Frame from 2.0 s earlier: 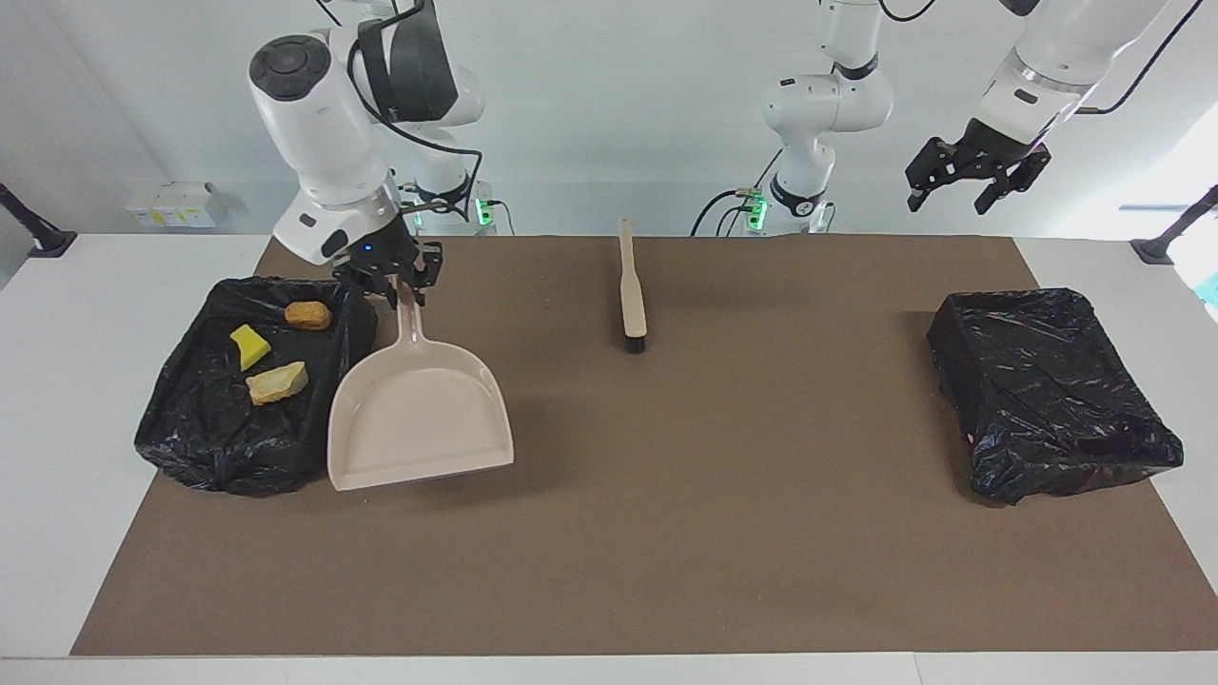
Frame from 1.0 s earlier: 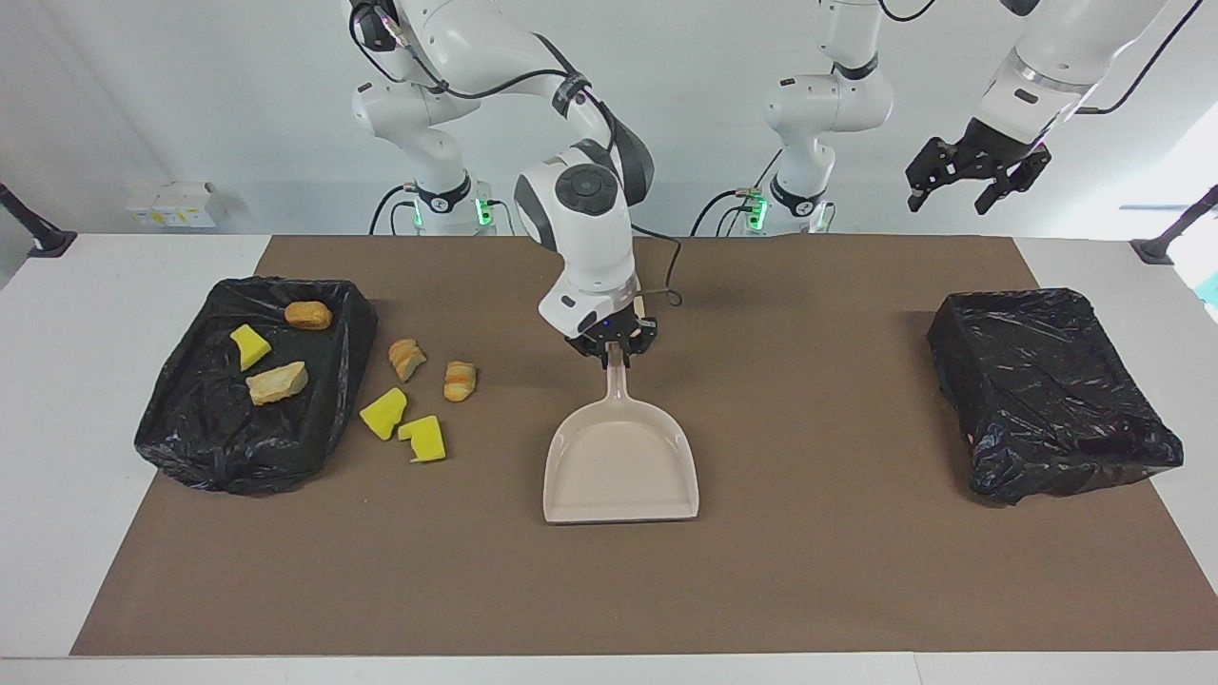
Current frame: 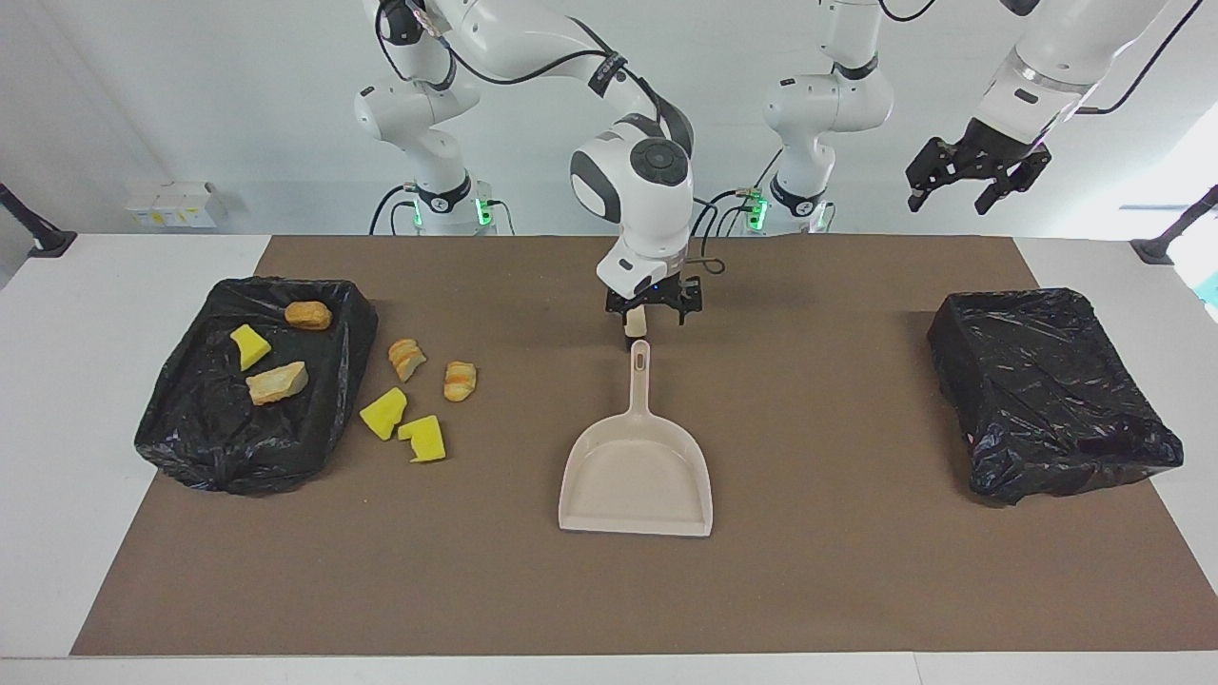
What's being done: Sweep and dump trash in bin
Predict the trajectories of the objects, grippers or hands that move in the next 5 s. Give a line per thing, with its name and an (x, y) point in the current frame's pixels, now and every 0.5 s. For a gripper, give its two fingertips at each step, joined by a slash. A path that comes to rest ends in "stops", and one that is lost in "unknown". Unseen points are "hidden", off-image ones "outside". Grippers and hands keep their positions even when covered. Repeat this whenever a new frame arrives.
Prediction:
beige hand brush with black bristles: (632, 291) (632, 291) (632, 291) (632, 291) (633, 291) (617, 294) (562, 308) (471, 345) (417, 349) (369, 352) (391, 358)
robot's left gripper: (919, 207)/(981, 208) (919, 207)/(981, 208) (919, 207)/(981, 208) (919, 207)/(981, 208) (919, 207)/(981, 208) (919, 207)/(981, 208) (876, 216)/(942, 221) (762, 286)/(824, 296) (652, 353)/(707, 361) (621, 372)/(674, 379) (626, 379)/(665, 385)
robot's right gripper: (628, 324)/(680, 323) (614, 272)/(661, 274) (613, 249)/(650, 250) (617, 249)/(642, 249) (621, 250)/(635, 250) (622, 247)/(635, 247) (558, 250)/(572, 251) (469, 288)/(483, 292) (401, 292)/(415, 296) (382, 298)/(396, 302) (394, 303)/(408, 307)

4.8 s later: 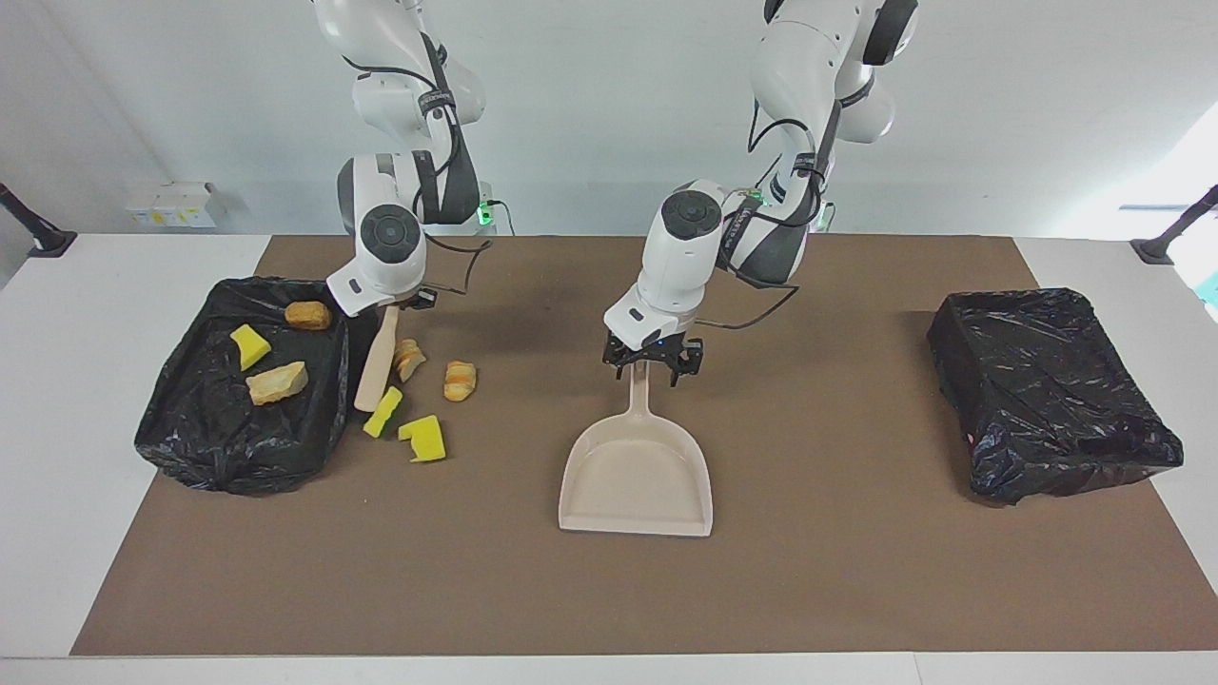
beige dustpan: (636, 462) (636, 462) (636, 462) (645, 472) (704, 459) (745, 416) (717, 391) (679, 382) stops
beige hand brush with black bristles: (379, 356) (413, 362) (471, 367) (502, 365) (506, 365) (506, 365) (509, 365) (536, 357) (593, 351) (643, 345) (566, 357)
yellow sponge piece with green backing: (384, 413) (417, 419) (477, 430) (509, 430) (516, 428) (516, 428) (519, 427) (551, 420) (622, 413) (683, 409) (683, 408)
yellow sponge piece: (423, 440) (436, 441) (466, 464) stops
golden pastry piece: (407, 358) (432, 356) (485, 360) (513, 362) (519, 360) (520, 360) (522, 359) (548, 353) (597, 345) (586, 350) (586, 350)
golden pastry piece: (459, 381) (459, 381) (498, 386) (528, 386) (533, 386) (533, 386) (535, 386) (562, 380) (615, 371) (678, 350) (678, 350)
robot's left gripper: (622, 377)/(671, 383) (628, 380)/(661, 384) (629, 380)/(656, 383) (649, 384)/(667, 387) (735, 366)/(754, 373) (816, 337)/(831, 349) (799, 339)/(809, 353) (756, 339)/(763, 353) stops
robot's right gripper: (389, 302)/(403, 306) (421, 306)/(434, 309) (475, 313)/(489, 315) (502, 313)/(515, 314) (507, 312)/(520, 312) (507, 312)/(520, 312) (508, 311)/(522, 312) (529, 306)/(542, 306) (586, 302)/(600, 301) (636, 292)/(649, 290) (559, 298)/(573, 297)

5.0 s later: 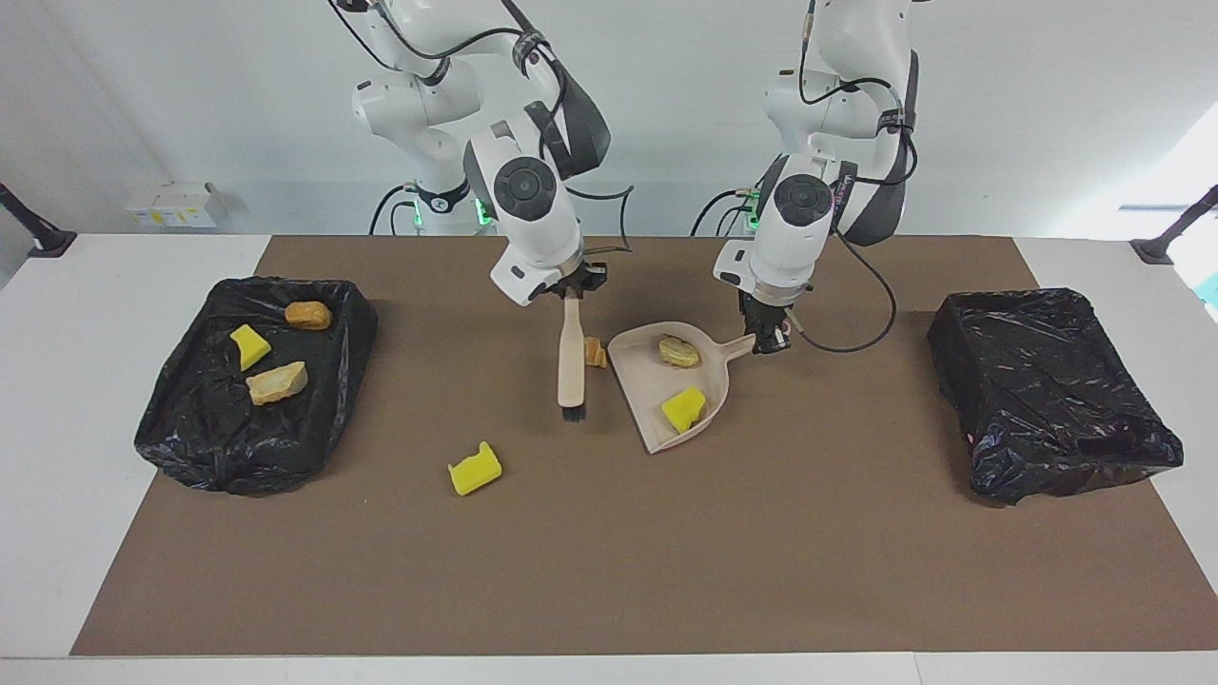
beige dustpan: (674, 381) (677, 369) (679, 361) (679, 367) (679, 367) (679, 367) (681, 357) (683, 341) (683, 341) (683, 342) (700, 357)
beige hand brush with black bristles: (571, 354) (505, 398) (457, 434) (530, 414) (587, 378) (631, 352) (596, 332) (566, 316) (587, 309) (636, 299) (610, 308)
yellow sponge piece with green backing: (683, 409) (681, 398) (681, 389) (689, 394) (691, 393) (704, 385) (700, 367) (698, 352) (699, 350) (700, 343) (719, 364)
yellow sponge piece: (474, 468) (476, 468) (487, 465) (558, 439) (619, 403) (668, 383) (660, 368) (660, 352) (664, 346) (675, 330) (689, 349)
golden pastry piece: (586, 350) (586, 350) (586, 350) (586, 350) (587, 350) (592, 348) (591, 348) (594, 348) (612, 343) (661, 330) (668, 348)
golden pastry piece: (678, 350) (683, 342) (687, 335) (685, 339) (685, 339) (685, 339) (687, 329) (688, 314) (687, 314) (685, 316) (702, 329)
robot's left gripper: (751, 339)/(759, 352) (760, 340)/(764, 354) (761, 335)/(765, 349) (757, 330)/(765, 344) (757, 330)/(765, 344) (757, 330)/(765, 343) (761, 331)/(767, 344) (758, 306)/(764, 319) (759, 307)/(764, 320) (759, 307)/(765, 320) (769, 312)/(777, 325)
robot's right gripper: (568, 295)/(581, 294) (457, 335)/(471, 336) (432, 376)/(447, 374) (502, 357)/(515, 352) (558, 325)/(570, 320) (609, 299)/(622, 294) (582, 276)/(596, 275) (582, 252)/(594, 256) (584, 270)/(596, 270) (622, 250)/(634, 246) (584, 263)/(597, 259)

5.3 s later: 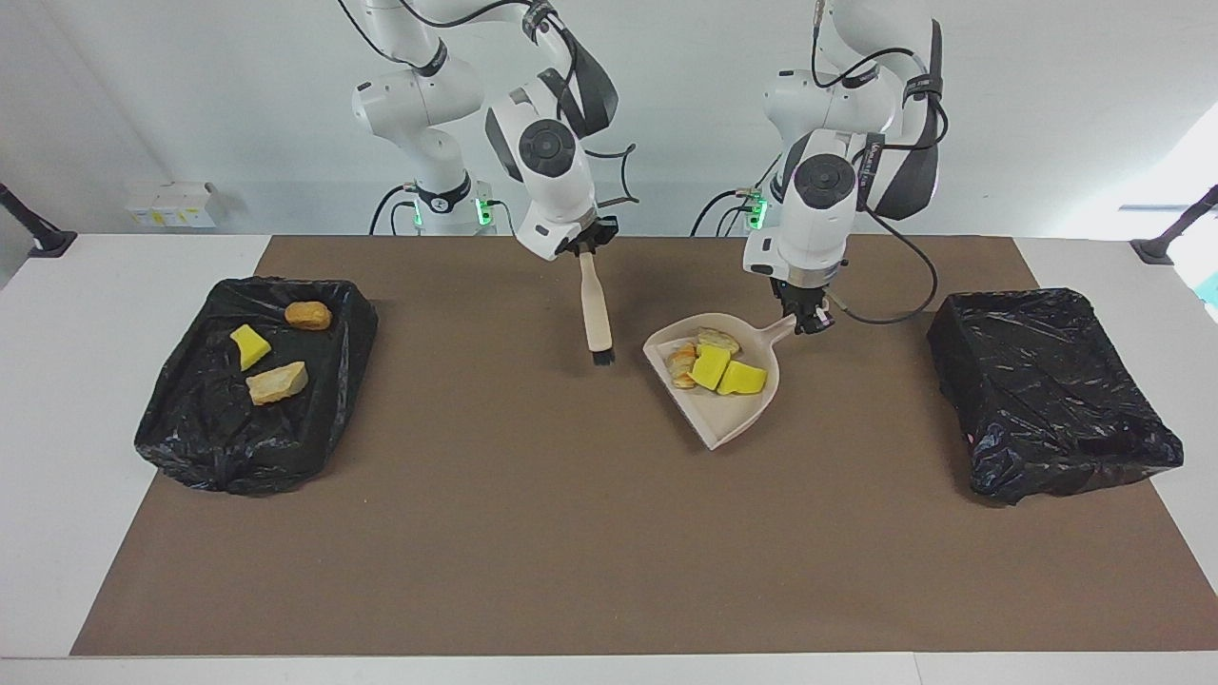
beige dustpan: (718, 373) (797, 381) (904, 352) (1034, 317) (1096, 312) (1111, 312) (1117, 323) (1118, 327) (1123, 331) (1140, 336) (1149, 340)
beige hand brush with black bristles: (594, 304) (630, 280) (651, 287) stops
yellow sponge piece with green backing: (742, 379) (825, 381) (933, 354) (1059, 317) (1125, 314) (1147, 318) (1151, 332) (1124, 342) (1105, 352) (1110, 369) (1092, 421)
yellow sponge piece: (710, 365) (789, 371) (897, 345) (1030, 309) (1091, 306) (1098, 310) (1096, 323) (1059, 348) (1030, 368) stops
golden pastry piece: (685, 365) (757, 377) (861, 349) (991, 313) (1049, 308) (1058, 306) (1056, 319) (1028, 329) (1005, 338) stops
golden pastry piece: (718, 342) (784, 348) (882, 318) (1002, 284) (1068, 278) (1093, 274) (1105, 287) (1036, 320) (980, 346) stops
robot's left gripper: (790, 319)/(800, 332) (860, 310)/(875, 321) (966, 279)/(983, 290) (1083, 239)/(1102, 250) (1160, 234)/(1179, 246) (1198, 233)/(1216, 245) outside outside outside outside outside
robot's right gripper: (579, 253)/(592, 251) (620, 233)/(632, 233) (640, 247)/(652, 246) (623, 239)/(664, 237) (596, 248)/(648, 244) (547, 261)/(606, 257) (446, 301)/(510, 294) (338, 323)/(404, 327) (273, 304)/(343, 309) (244, 263)/(316, 271) (228, 249)/(298, 256)

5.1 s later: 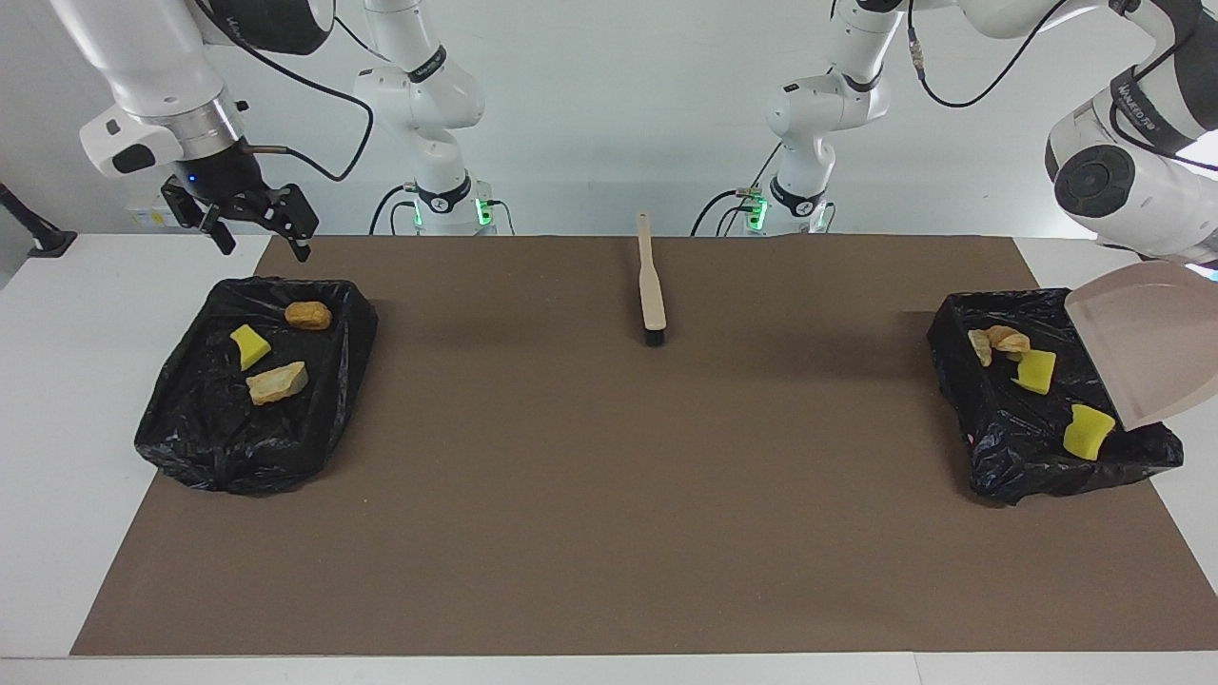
beige dustpan: (1151, 341) (1138, 342) (1061, 339) (931, 367) (805, 391) (717, 442) (705, 451) (646, 436) stops
robot's left gripper: outside outside (1148, 248)/(1169, 261) (991, 268)/(1014, 278) (836, 294)/(856, 300) (712, 355)/(731, 358) (673, 371)/(691, 372) (645, 356)/(662, 358) (636, 358)/(653, 360) (659, 359)/(710, 359) (753, 333)/(807, 330)

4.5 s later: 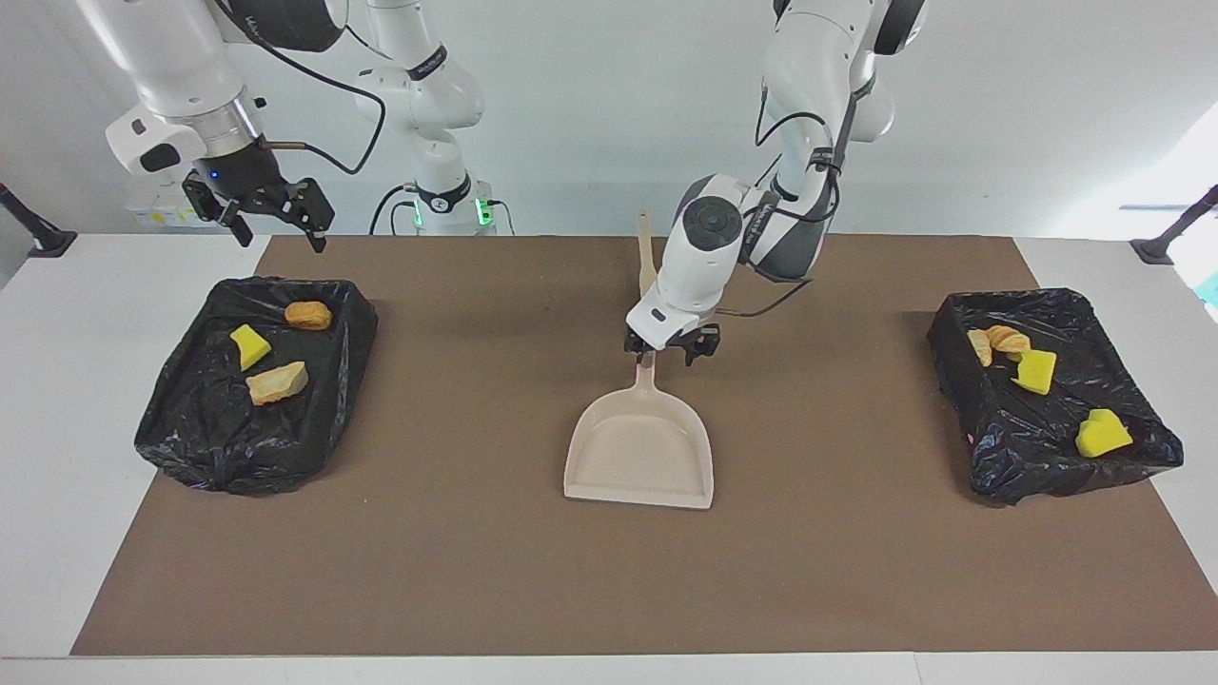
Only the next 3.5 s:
robot's left gripper: (664, 358)/(716, 358) (759, 330)/(813, 327) (817, 296)/(874, 298) (863, 289)/(922, 290) (920, 264)/(983, 266) (942, 247)/(1007, 248) stops

